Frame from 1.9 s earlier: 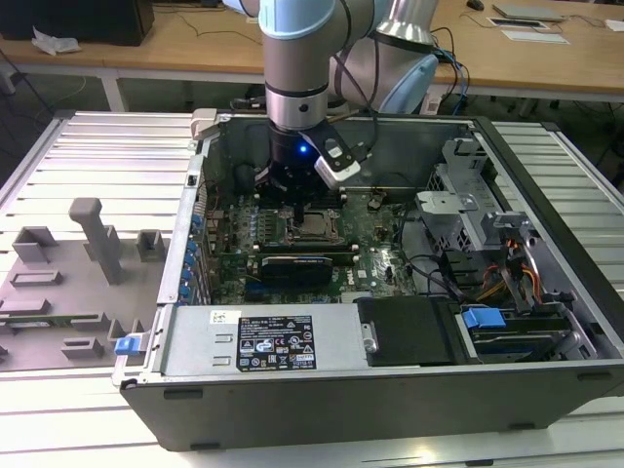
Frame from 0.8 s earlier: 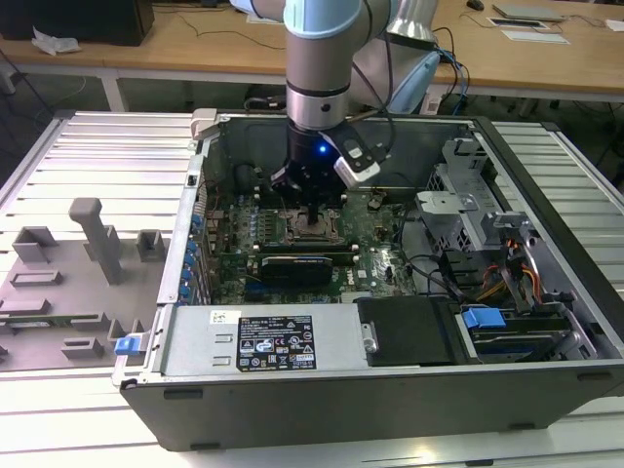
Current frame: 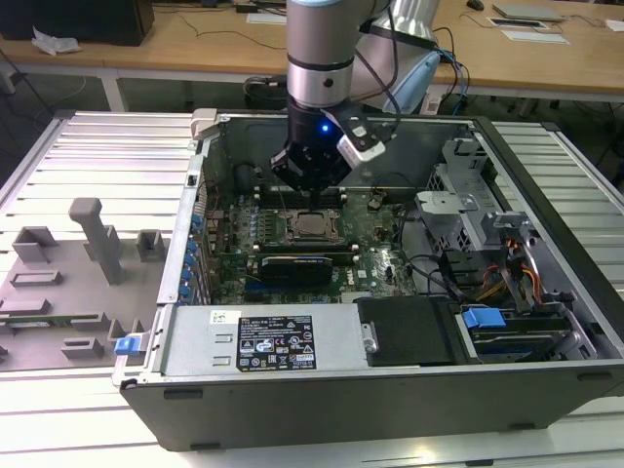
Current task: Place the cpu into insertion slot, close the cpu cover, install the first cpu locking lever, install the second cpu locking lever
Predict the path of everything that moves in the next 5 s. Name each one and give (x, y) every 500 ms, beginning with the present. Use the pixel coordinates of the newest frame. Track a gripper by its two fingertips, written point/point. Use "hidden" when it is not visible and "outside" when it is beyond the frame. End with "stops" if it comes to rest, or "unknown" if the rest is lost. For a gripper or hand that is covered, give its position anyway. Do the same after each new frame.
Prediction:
gripper: (314, 207)/(314, 207) (314, 207)/(314, 207) (314, 207)/(314, 207) (314, 207)/(314, 207) (308, 207)/(308, 207) (292, 207)/(291, 207) (280, 207)/(280, 207) (278, 206)/(278, 206) (278, 203)/(278, 203) (273, 200)/(273, 200) (271, 189)/(271, 189)

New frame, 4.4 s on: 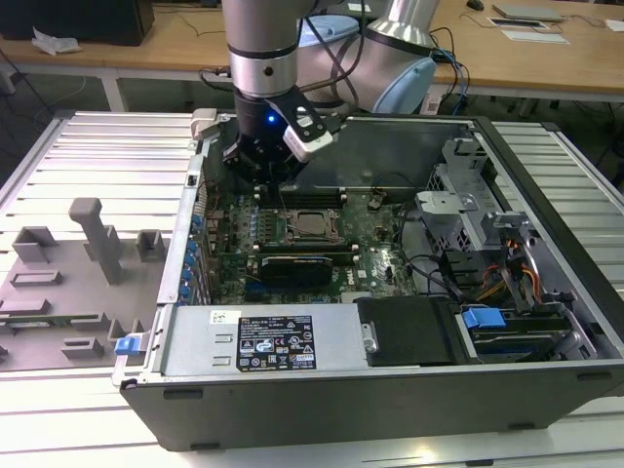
first metal CPU locking lever: (282, 199) (287, 200) (292, 200) (298, 201) (303, 202) stops
gripper: (274, 202)/(274, 202) (272, 189)/(272, 190) (271, 188)/(270, 188) (284, 188)/(284, 188) (301, 188)/(301, 188) (308, 188)/(308, 188) (308, 189)/(308, 189) (311, 189)/(311, 189) (314, 191)/(313, 191) stops

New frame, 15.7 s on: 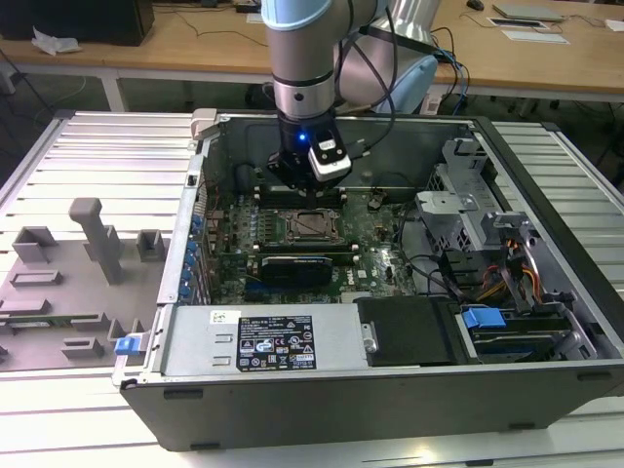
gripper: (314, 207)/(313, 207) (314, 212)/(314, 212) (315, 217)/(314, 217) (315, 222)/(315, 222) (313, 223)/(312, 223) (313, 223)/(312, 223) (312, 221)/(312, 221) (313, 217)/(312, 217) stops

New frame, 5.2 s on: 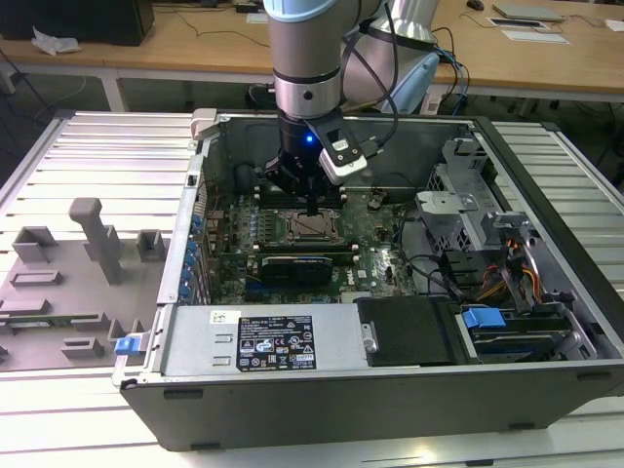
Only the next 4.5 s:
gripper: (313, 213)/(313, 213) (313, 215)/(313, 215) (314, 218)/(313, 218) (314, 220)/(314, 220) (315, 222)/(314, 222) (315, 227)/(315, 227) (315, 230)/(314, 230) (308, 234)/(307, 234) stops

